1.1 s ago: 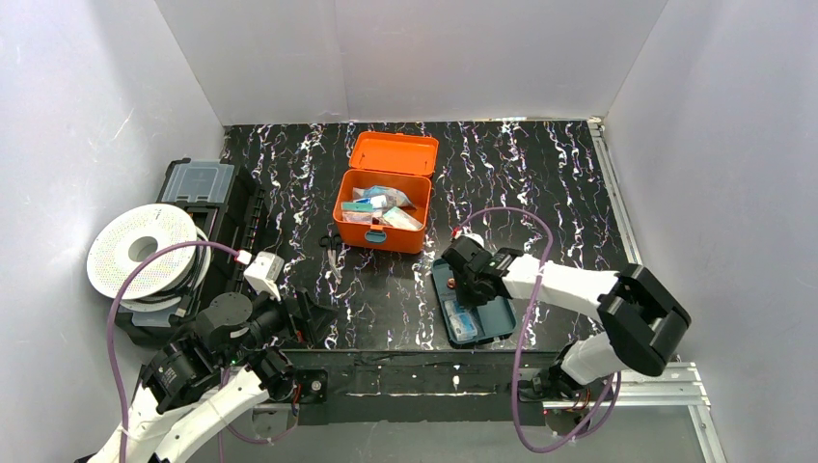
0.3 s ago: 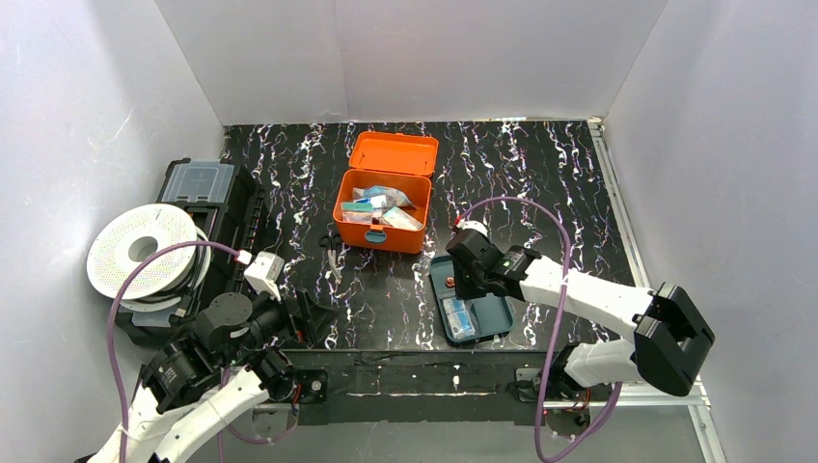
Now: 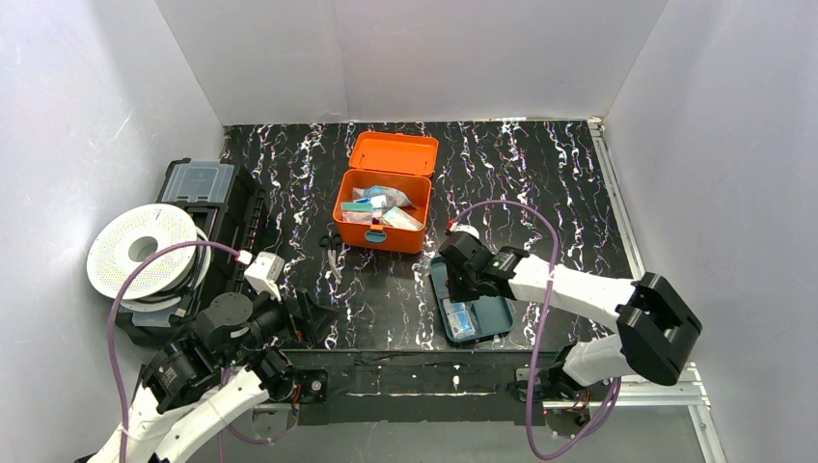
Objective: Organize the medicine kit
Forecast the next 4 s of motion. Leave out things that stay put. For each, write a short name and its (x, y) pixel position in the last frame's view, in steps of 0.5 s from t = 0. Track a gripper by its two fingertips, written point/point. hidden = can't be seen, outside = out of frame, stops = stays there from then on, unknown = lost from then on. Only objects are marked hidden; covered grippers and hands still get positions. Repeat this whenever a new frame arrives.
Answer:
robot's left gripper: (307, 298)/(338, 310) (307, 298)/(339, 310) (307, 297)/(339, 309) (302, 296)/(340, 298) (315, 291)/(353, 289) (320, 282)/(351, 277) (321, 276)/(345, 271) (326, 268)/(338, 265) (332, 264)/(334, 264)
robot's right gripper: (452, 296)/(452, 296) (449, 309)/(449, 309) (437, 282)/(458, 278) (437, 278)/(469, 269) (430, 291)/(461, 279) (432, 304)/(460, 292) (433, 311)/(460, 297) (432, 318)/(458, 303) (432, 319)/(458, 305)

